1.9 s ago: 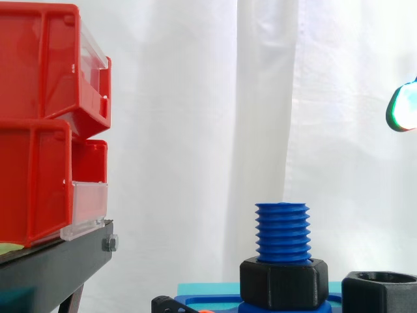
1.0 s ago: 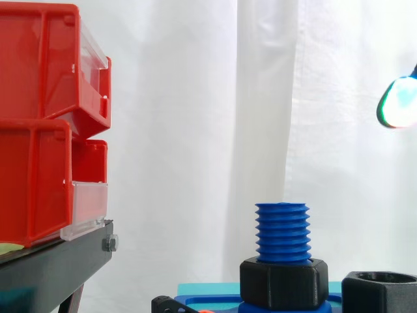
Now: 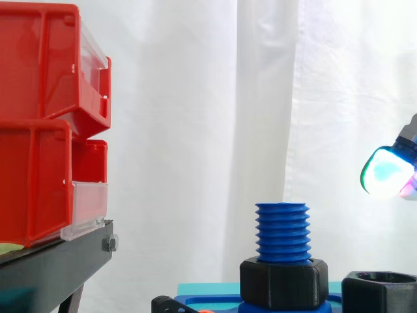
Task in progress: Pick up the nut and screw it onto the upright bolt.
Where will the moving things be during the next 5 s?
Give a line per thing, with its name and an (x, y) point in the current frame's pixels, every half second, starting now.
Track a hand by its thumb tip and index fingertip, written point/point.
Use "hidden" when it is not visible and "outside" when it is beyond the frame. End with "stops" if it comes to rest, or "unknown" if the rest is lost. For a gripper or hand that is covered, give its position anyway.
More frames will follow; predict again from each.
five-fingered robot hand: (416, 220)/(377, 192) (416, 239)/(377, 209) (416, 243)/(375, 212) (416, 249)/(375, 218) (416, 253)/(380, 222) (416, 259)/(381, 227) (416, 268)/(376, 236) (416, 272)/(373, 241) (416, 277)/(370, 246) (416, 279)/(365, 248) (416, 281)/(364, 251)

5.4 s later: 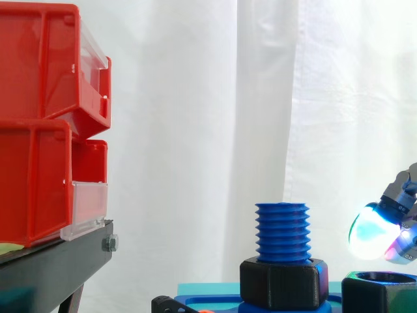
five-fingered robot hand: (416, 282)/(363, 253) (416, 282)/(361, 252) (416, 282)/(360, 252) (416, 282)/(360, 254) (416, 283)/(369, 263) (416, 285)/(371, 269) (414, 287)/(367, 268) (412, 293)/(363, 275) (407, 303)/(359, 286) (401, 300)/(357, 287) (394, 293)/(354, 285)

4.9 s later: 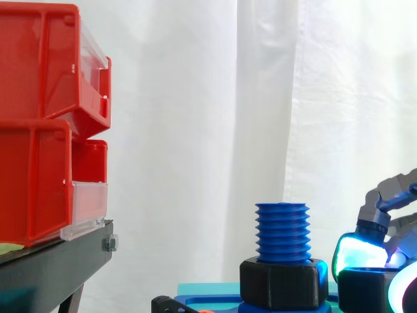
black hex nut: (381, 293) (391, 285) (406, 274) (411, 233) (395, 159) (326, 98) (281, 99) (282, 127) (287, 156) (291, 166) (280, 174)
five-fingered robot hand: (395, 293)/(354, 285) (402, 283)/(363, 281) (412, 269)/(375, 277) (416, 225)/(379, 243) (406, 148)/(363, 177) (341, 84)/(291, 116) (294, 88)/(254, 114) (297, 117)/(252, 141) (303, 147)/(253, 170) (307, 156)/(255, 182) (295, 166)/(246, 186)

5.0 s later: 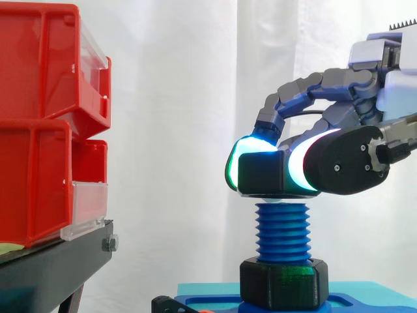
black hex nut: (280, 175) (280, 178) (280, 179) (279, 183) (276, 188) (277, 187) (278, 187) (279, 188) (279, 188) (278, 188) (278, 191)
five-fingered robot hand: (295, 166)/(245, 186) (295, 170)/(246, 189) (295, 171)/(246, 190) (293, 173)/(244, 195) (290, 175)/(243, 200) (291, 175)/(246, 206) (293, 178)/(248, 214) (295, 181)/(250, 219) (296, 181)/(250, 220) (296, 176)/(249, 217) (299, 162)/(251, 195)

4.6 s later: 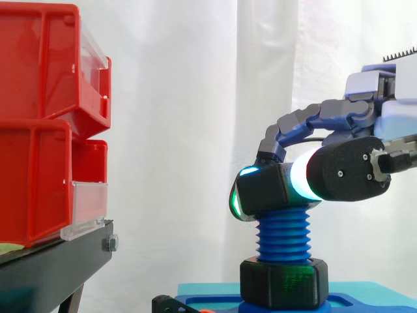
five-fingered robot hand: (296, 175)/(249, 216) (300, 159)/(251, 190) (299, 156)/(251, 188) (297, 150)/(245, 178) (295, 144)/(239, 168) (295, 142)/(236, 162) (300, 145)/(238, 164) (304, 148)/(238, 166) (305, 151)/(238, 165) (306, 158)/(236, 163) (308, 158)/(235, 162)

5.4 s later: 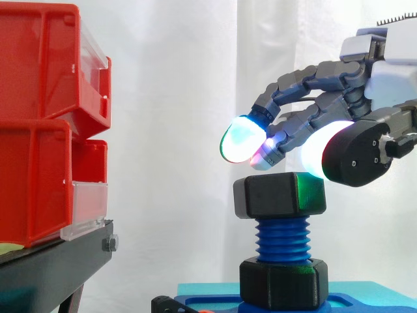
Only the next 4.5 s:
five-fingered robot hand: (308, 157)/(233, 157) (302, 73)/(227, 150) (299, 0)/(219, 140) (303, 0)/(213, 128) (310, 0)/(213, 132) (324, 1)/(206, 142) (310, 5)/(204, 143) (327, 0)/(183, 116) (316, 0)/(167, 142) (315, 2)/(174, 163)

